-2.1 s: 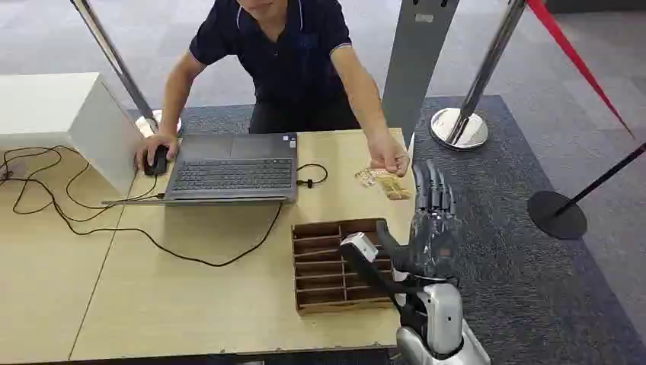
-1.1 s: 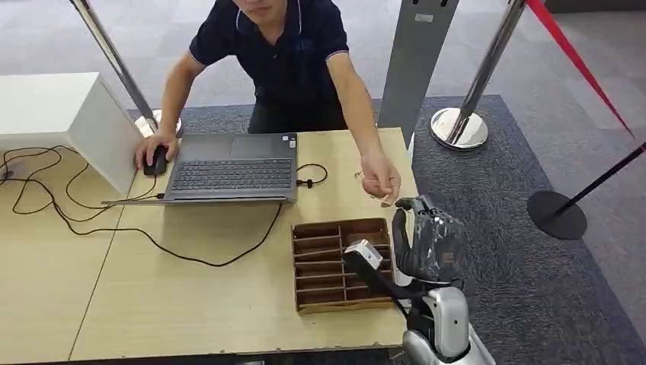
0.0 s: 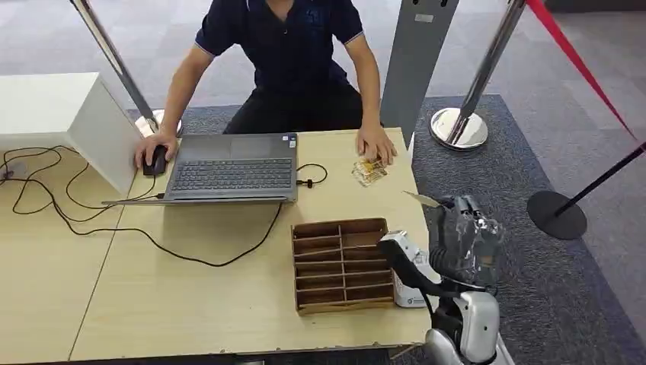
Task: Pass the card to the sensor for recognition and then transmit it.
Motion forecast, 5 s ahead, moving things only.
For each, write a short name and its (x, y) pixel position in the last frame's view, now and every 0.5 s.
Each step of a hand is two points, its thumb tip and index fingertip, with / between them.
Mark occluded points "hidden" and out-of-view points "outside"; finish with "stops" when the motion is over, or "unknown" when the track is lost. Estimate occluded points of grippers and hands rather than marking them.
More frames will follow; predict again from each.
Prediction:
yellow printed card: (422, 199) (447, 210) (446, 223) (445, 235) (442, 244) (439, 253) (433, 263) (430, 268) (436, 256) (448, 234) (460, 212)
robot hand: (443, 207)/(440, 201) (466, 219)/(463, 212) (459, 231)/(460, 223) (453, 243)/(457, 235) (450, 251)/(453, 243) (446, 259)/(451, 250) (444, 268)/(447, 260) (441, 272)/(442, 264) (448, 262)/(450, 254) (462, 242)/(464, 234) (475, 223)/(478, 215)
human hand on the right: (360, 153)/(370, 161) (360, 153)/(368, 164) (361, 153)/(369, 163) (362, 153)/(369, 162) (362, 153)/(369, 161) (362, 153)/(369, 161) (362, 153)/(369, 161) (362, 153)/(369, 161) (373, 152)/(384, 162) (392, 150)/(409, 163) (410, 147)/(433, 163)

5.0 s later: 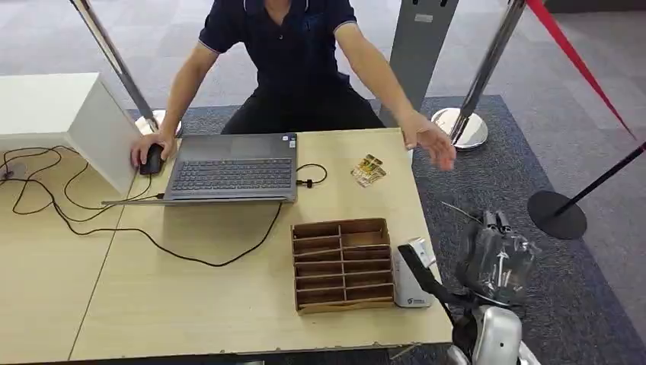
yellow printed card: (460, 212) (441, 206) (418, 202) (398, 201) (400, 203) (395, 197) (368, 172) (362, 168) stops
robot hand: (475, 223)/(478, 215) (442, 212)/(445, 204) (419, 209)/(420, 201) (407, 210)/(405, 203) (408, 212)/(419, 191) (409, 213)/(447, 172) (430, 206)/(516, 163) (506, 203)/(621, 167) (525, 210)/(644, 207) (444, 228)/(515, 182) (414, 242)/(465, 186)
human hand on the right: (410, 147)/(433, 163) (404, 177)/(437, 186) (392, 193)/(426, 197) (380, 197)/(408, 201) (381, 196)/(409, 203) (377, 187)/(402, 197) (357, 159)/(369, 168) stops

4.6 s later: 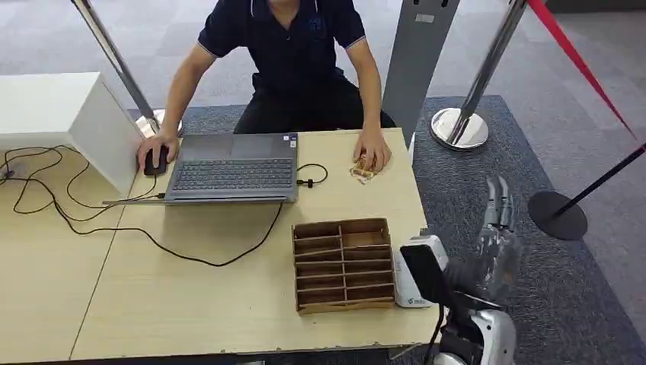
robot hand: (428, 232)/(490, 177) (410, 244)/(459, 188) (395, 254)/(434, 197) (393, 253)/(432, 198) (390, 257)/(427, 200) (383, 259)/(414, 202) (372, 260)/(398, 202) (365, 262)/(383, 205) (360, 265)/(370, 208) (354, 268)/(356, 212) (340, 274)/(339, 220)

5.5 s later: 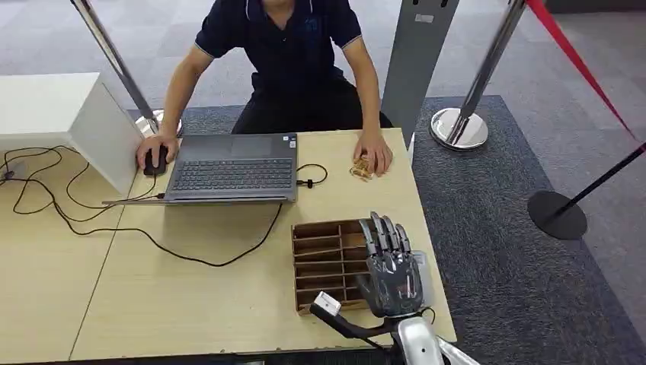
robot hand: (359, 276)/(361, 221) (367, 273)/(371, 218) (374, 267)/(380, 211) (374, 267)/(379, 212) (371, 269)/(377, 215) (374, 268)/(379, 215) (379, 265)/(385, 211) (385, 261)/(392, 208) (384, 259)/(391, 208) (383, 256)/(389, 208) (376, 255)/(383, 208)

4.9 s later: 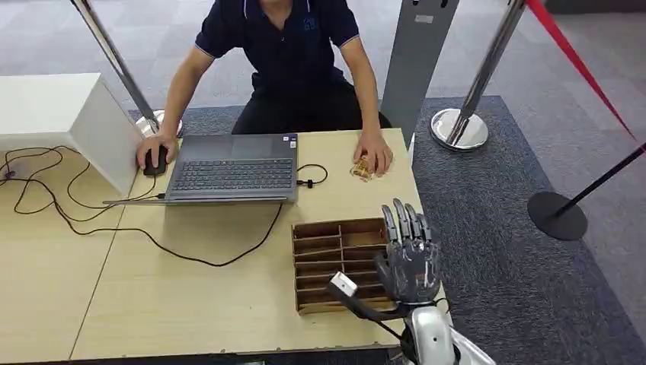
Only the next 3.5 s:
thin gold card: hidden hidden hidden (373, 240) (385, 239) (444, 226) (481, 217) (485, 212)
brown wooden organizer box: (342, 265) (342, 265) (342, 265) (342, 265) (344, 264) (352, 259) (356, 256) (356, 256)
robot hand: (378, 255)/(385, 207) (370, 255)/(374, 212) (373, 253)/(375, 226) (378, 247)/(376, 237) (391, 246)/(389, 236) (453, 236)/(453, 227) (492, 229)/(493, 221) (495, 225)/(498, 217)
human hand on the right: (355, 161)/(371, 171) (355, 161)/(371, 171) (355, 161)/(371, 171) (355, 161)/(371, 171) (359, 159)/(376, 170) (376, 147)/(402, 160) (401, 147)/(435, 164) (439, 166)/(479, 187)

